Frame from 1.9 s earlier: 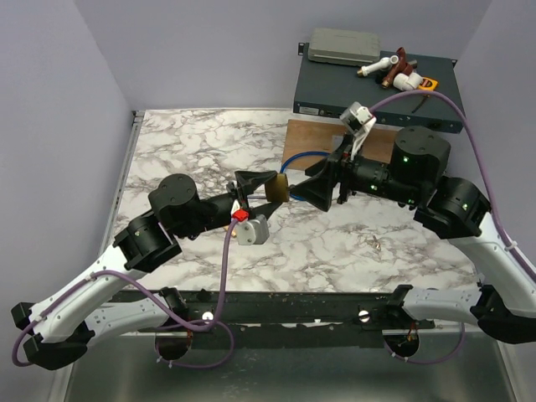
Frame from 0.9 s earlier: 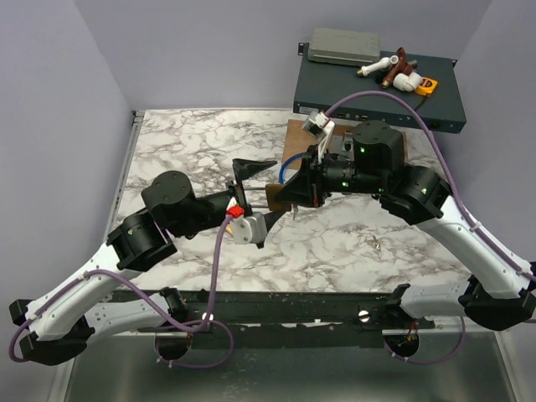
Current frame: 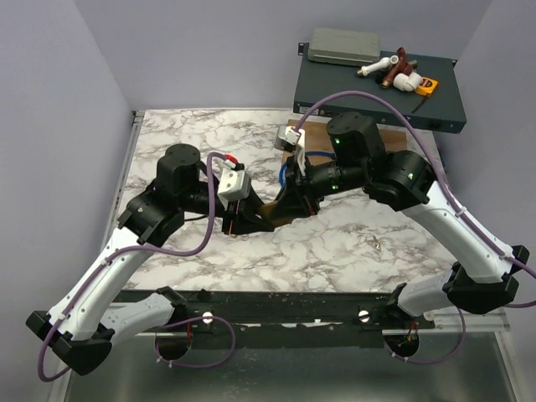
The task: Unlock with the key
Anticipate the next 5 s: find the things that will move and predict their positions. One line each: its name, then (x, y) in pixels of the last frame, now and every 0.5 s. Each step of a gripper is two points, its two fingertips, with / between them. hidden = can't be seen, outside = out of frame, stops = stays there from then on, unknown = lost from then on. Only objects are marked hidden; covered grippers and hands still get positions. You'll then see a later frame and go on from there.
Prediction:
long-shackle brass padlock: (270, 214) (258, 228) (255, 232) (255, 232) (256, 235) (256, 235) (257, 236) (257, 234) (256, 219) (260, 218) (268, 226)
round-headed silver padlock key: hidden hidden (278, 227) (277, 226) (278, 228) (277, 229) (278, 231) (278, 229) (280, 221) (285, 225) (296, 236)
robot's left gripper: (277, 218)/(276, 228) (269, 234)/(268, 239) (265, 235)/(265, 240) (267, 237)/(267, 242) (267, 240)/(267, 245) (267, 241)/(267, 246) (267, 242)/(267, 247) (267, 240)/(267, 244) (267, 222)/(267, 227) (267, 212)/(268, 219) (280, 231)/(279, 238)
robot's right gripper: (270, 213)/(270, 210) (258, 231)/(259, 226) (269, 221)/(271, 203) (277, 233)/(280, 220) (275, 227)/(279, 214) (273, 230)/(276, 220) (274, 226)/(274, 226) (273, 228)/(273, 228) (273, 215)/(273, 215) (274, 214)/(279, 210) (285, 220)/(293, 200)

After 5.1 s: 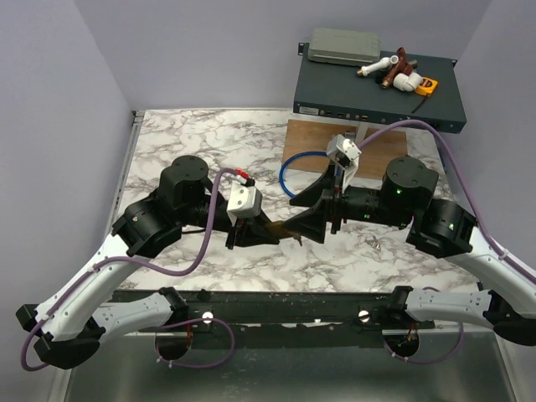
long-shackle brass padlock: (270, 228) (268, 225) (266, 224) (266, 221) (265, 217) (270, 233) (275, 244) (276, 247) (275, 254) stops
round-headed silver padlock key: (298, 239) hidden hidden hidden hidden hidden hidden hidden (293, 257) stops
robot's left gripper: (281, 234)/(280, 240) (279, 233)/(279, 239) (263, 217)/(262, 253) (253, 231)/(254, 240) (247, 228)/(247, 246) (223, 189)/(236, 223) (199, 201)/(218, 224) (198, 205)/(218, 228) (198, 203)/(219, 225) (197, 204)/(218, 226) (197, 207)/(217, 229)
robot's right gripper: (282, 224)/(289, 202) (272, 228)/(273, 223) (274, 220)/(275, 218) (270, 218)/(272, 215) (266, 205)/(268, 203) (269, 228)/(272, 227) (275, 233)/(278, 232) (280, 239)/(285, 238) (279, 238)/(293, 237) (331, 193)/(354, 202) (357, 223)/(378, 240)

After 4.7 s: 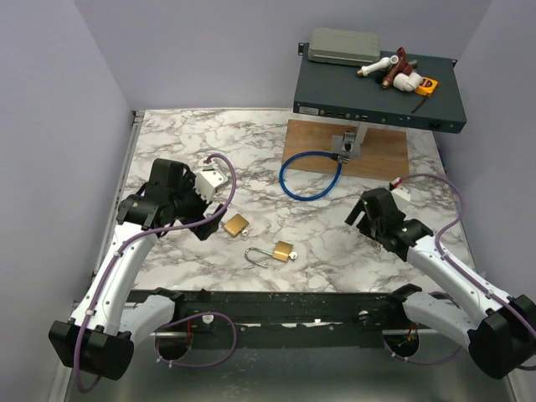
small keys on a ring: (376, 244) hidden (367, 240) (353, 236) hidden hidden hidden (362, 225) stops
robot's left gripper: (197, 205)/(217, 227) (196, 205)/(217, 228) (196, 205)/(217, 228) (189, 196)/(212, 219) (206, 202)/(223, 225) (218, 206)/(233, 233) (217, 209)/(232, 236) (217, 209)/(231, 236) (217, 210)/(231, 236) (239, 223)/(245, 250) (241, 218)/(249, 246)
robot's right gripper: (351, 216)/(373, 229) (369, 231)/(388, 249) (369, 237)/(375, 243) (352, 235)/(352, 235) (345, 214)/(345, 214) (356, 219)/(363, 226) (366, 225)/(374, 231) (369, 225)/(374, 229) (368, 220)/(368, 220) (358, 203)/(367, 211) (364, 219)/(373, 226)

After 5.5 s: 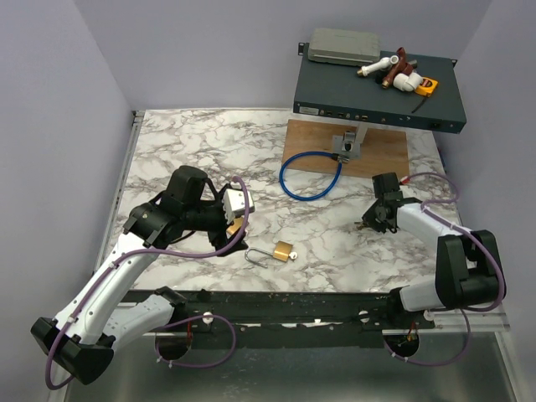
small keys on a ring: (360, 224) (353, 221) (309, 199) (301, 196) (296, 205) (293, 215) (290, 218) (288, 220) (286, 221) (283, 223) (281, 227)
robot's left gripper: (241, 218)/(248, 246) (242, 218)/(249, 247) (265, 215)/(270, 244) (287, 217)/(288, 231) (293, 222)/(293, 228) (289, 226)/(287, 236) (287, 217)/(284, 238) (288, 222)/(286, 231) (284, 228)/(283, 233) (285, 229)/(283, 239) (283, 235)/(283, 236)
robot's right gripper: (368, 222)/(371, 225) (362, 216)/(362, 216) (316, 192)/(316, 192) (307, 189)/(307, 189) (298, 201)/(298, 201) (297, 207)/(297, 207) (297, 210)/(297, 210) (292, 211)/(292, 211) (292, 212)/(292, 212) (285, 215)/(285, 215) (283, 217)/(283, 217)

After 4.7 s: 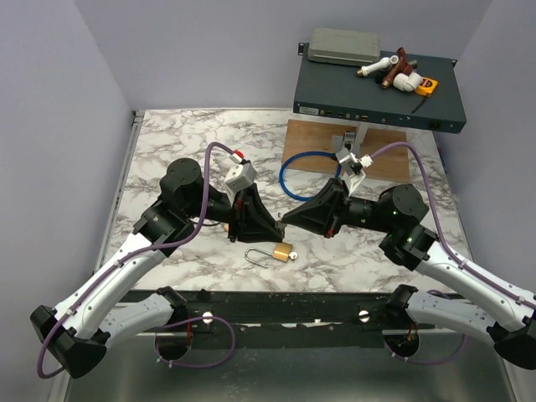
small keys on a ring: (281, 224) (281, 228) (284, 229) (294, 253) (297, 267) (297, 267) hidden (296, 270) (302, 271) (306, 271) hidden
robot's left gripper: (285, 233)/(284, 238) (281, 238)/(281, 239) (279, 240)/(279, 242) (280, 230)/(280, 230) (262, 221)/(267, 239) (239, 223)/(249, 247) (237, 222)/(247, 246) stops
robot's right gripper: (284, 216)/(284, 216) (283, 218)/(283, 218) (284, 217)/(284, 217) (285, 216)/(285, 216) (289, 220)/(292, 217) (304, 270)/(315, 270) (291, 267)/(305, 266) (298, 262)/(303, 262) (312, 260)/(319, 260) (301, 266)/(312, 263) (297, 266)/(307, 260)

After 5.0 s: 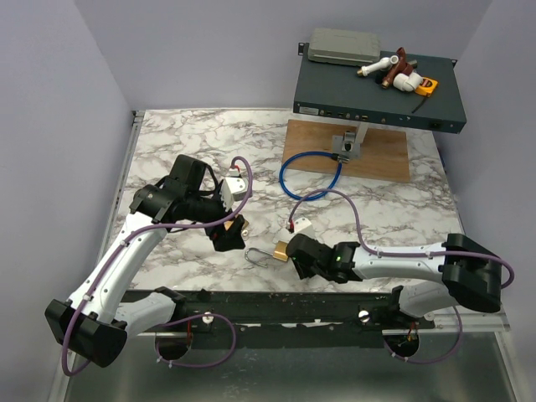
small keys on a ring: hidden hidden hidden hidden hidden hidden (263, 246) (262, 244) (261, 241) (257, 237) (252, 229)
robot's left gripper: (236, 220)/(245, 245) (235, 220)/(245, 245) (236, 220)/(246, 246) (238, 224)/(245, 249) (255, 225)/(254, 260) (267, 226)/(266, 249) (268, 243)/(266, 253) (267, 250)/(267, 251) (262, 244)/(262, 245) (259, 238)/(259, 239) (253, 220)/(253, 221)
robot's right gripper: (297, 266)/(307, 260) (298, 271)/(305, 268) (303, 270)/(303, 270) (299, 260)/(299, 260) (275, 248)/(275, 248) (261, 241)/(261, 241) (260, 240)/(260, 240) (260, 237)/(260, 237) (263, 237)/(263, 237) (260, 241)/(261, 239) (262, 239)/(265, 231)

